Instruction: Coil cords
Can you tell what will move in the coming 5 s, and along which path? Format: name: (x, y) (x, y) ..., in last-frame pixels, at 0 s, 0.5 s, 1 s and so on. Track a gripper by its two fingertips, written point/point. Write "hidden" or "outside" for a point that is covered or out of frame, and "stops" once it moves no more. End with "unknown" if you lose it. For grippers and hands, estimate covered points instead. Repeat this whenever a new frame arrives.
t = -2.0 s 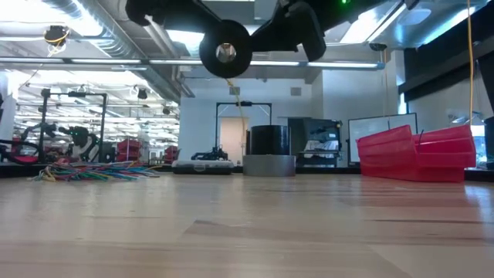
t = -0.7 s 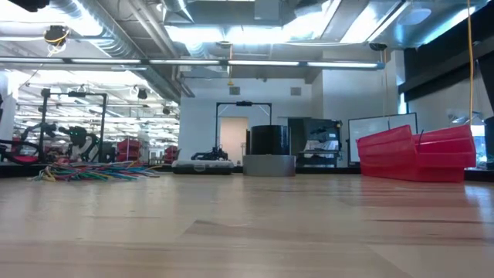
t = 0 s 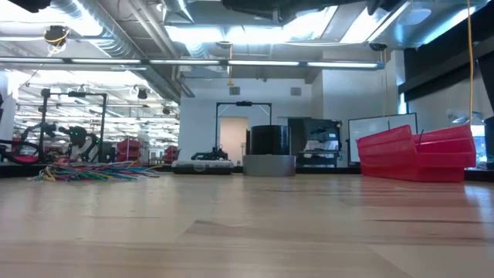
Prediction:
black spool: hidden hidden (218, 2) (189, 129) (179, 161) (178, 161) (178, 161) (178, 161) (179, 159) (194, 122) (217, 51)
yellow cord: hidden hidden hidden (212, 97) (216, 108) (222, 117) (223, 118) (223, 118) (227, 117) (231, 105) (246, 97)
robot's left gripper: outside outside outside outside (186, 60)/(188, 60) (147, 120)/(147, 121) (156, 144)/(156, 149) (164, 144)/(162, 149) (169, 147)/(167, 150) (181, 121)/(181, 121) (203, 39)/(203, 39)
robot's right gripper: (223, 2)/(226, 5) (224, 9)/(224, 9) (234, 31)/(234, 31) (248, 50)/(248, 50) (258, 71)/(259, 71) (265, 81)/(265, 80) (265, 80)/(265, 80) (265, 80)/(265, 80) (265, 80)/(265, 80) (263, 78)/(263, 78) (250, 43)/(253, 42)

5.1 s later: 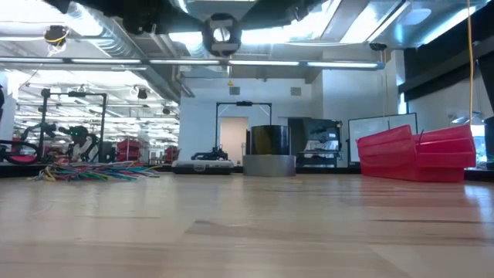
black spool: (222, 35) (213, 52) (214, 47) (218, 52) (236, 59) (245, 70) (246, 72) (246, 75) (247, 80) (244, 74) (238, 51)
yellow cord: (251, 97) (211, 138) (210, 134) (212, 133) (228, 135) (232, 134) (232, 135) (238, 125) (246, 112) (243, 109) (222, 121)
robot's left gripper: (206, 27)/(206, 27) (197, 38)/(197, 38) (197, 34)/(197, 34) (197, 40)/(197, 40) (185, 52)/(185, 54) (208, 64)/(211, 62) (214, 84)/(216, 84) (213, 107)/(213, 107) (254, 92)/(253, 92) (176, 47)/(176, 47) (173, 108)/(173, 108)
robot's right gripper: (242, 29)/(245, 30) (237, 29)/(240, 30) (233, 45)/(235, 45) (232, 44)/(233, 44) (254, 52)/(254, 52) (261, 64)/(261, 64) (261, 65)/(261, 65) (249, 57)/(249, 57) (251, 63)/(251, 63) (262, 75)/(262, 75) (248, 41)/(248, 41)

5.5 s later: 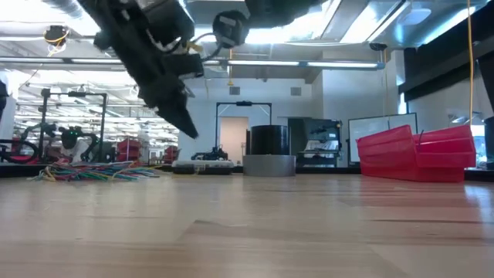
black spool: (231, 29) (234, 38) (222, 29) (224, 31) (235, 46) (231, 43) stops
yellow cord: (202, 133) (232, 143) (232, 139) (227, 135) (202, 116) (144, 106) (148, 129) (163, 147) (171, 149) (176, 150) (171, 152)
robot's left gripper: (194, 134)/(194, 134) (209, 74)/(211, 73) (225, 87)/(228, 87) (227, 92)/(227, 92) (226, 40)/(226, 40) (162, 65)/(162, 65) (170, 125)/(170, 125) (180, 126)/(182, 130) (201, 82)/(202, 85) (218, 83)/(221, 82) (207, 75)/(213, 75)
robot's right gripper: (246, 25)/(246, 25) (250, 37)/(250, 37) (239, 27)/(239, 27) (237, 26)/(237, 26) (250, 40)/(250, 40) (249, 41)/(249, 41) (244, 36)/(244, 36) stops

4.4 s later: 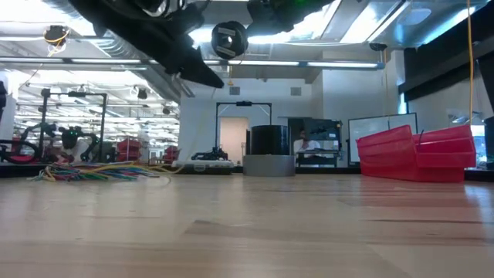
yellow cord: (177, 150) (172, 152) (171, 153) (161, 144) (147, 132) (146, 133) stops
robot's left gripper: (218, 84)/(221, 84) (208, 68)/(213, 67) (211, 85)/(215, 85) (227, 55)/(227, 55) (173, 12)/(173, 12) (160, 56)/(161, 56) (167, 74)/(167, 74) (175, 62)/(175, 61) (193, 60)/(194, 60) (205, 64)/(206, 65) (205, 64)/(206, 65)

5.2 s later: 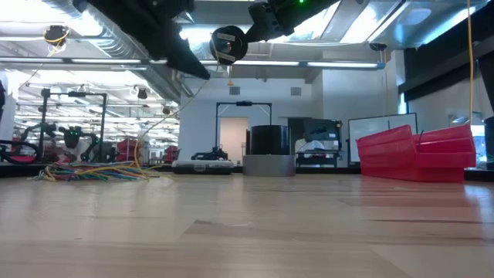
black spool: (228, 45) (232, 45) (234, 45) (234, 45) (232, 44) (228, 44) (226, 42) (222, 27) (220, 9) (222, 15) (224, 15)
yellow cord: (147, 137) (149, 136) (151, 136) (151, 135) (151, 134) (151, 132) (141, 134) (134, 140) (141, 144) (141, 142) (143, 137)
robot's left gripper: (206, 75)/(208, 76) (221, 99)/(223, 101) (193, 63)/(197, 62) (215, 46)/(219, 42) (224, 46)/(225, 45) (225, 21)/(225, 21) (180, 28)/(180, 28) (169, 75)/(169, 75) (209, 92)/(208, 92) (201, 73)/(197, 70) (195, 48)/(192, 42)
robot's right gripper: (244, 41)/(245, 41) (251, 41)/(251, 41) (250, 42)/(250, 41) (249, 41)/(250, 41) (249, 41)/(250, 41) (243, 40)/(243, 40) (245, 46)/(246, 46) (235, 13)/(235, 13) (237, 7)/(237, 7) (239, 13)/(239, 13) (241, 14)/(241, 14)

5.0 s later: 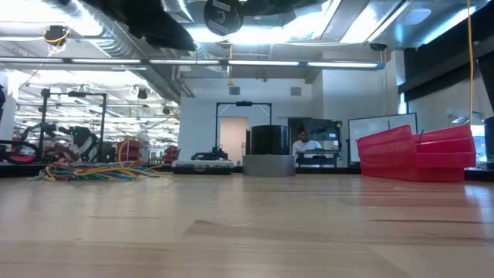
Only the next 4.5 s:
yellow cord: (143, 137) (151, 137) (151, 140) (150, 143) (148, 145) (145, 147) (142, 149) (147, 158) (155, 161) (162, 159)
robot's left gripper: (195, 48)/(192, 42) (218, 67)/(219, 67) (191, 65)/(196, 64) (211, 60)/(216, 59) (227, 51)/(227, 51) outside (152, 63)/(152, 63) (182, 92)/(184, 91) (176, 55)/(175, 50) (210, 47)/(215, 42)
robot's right gripper: (241, 14)/(241, 14) (241, 14)/(241, 14) (244, 18)/(244, 18) (244, 17)/(244, 17) (244, 17)/(244, 17) (243, 29)/(243, 29) (238, 3)/(238, 3) (240, 9)/(240, 8) (243, 12)/(243, 12) (243, 14)/(243, 13)

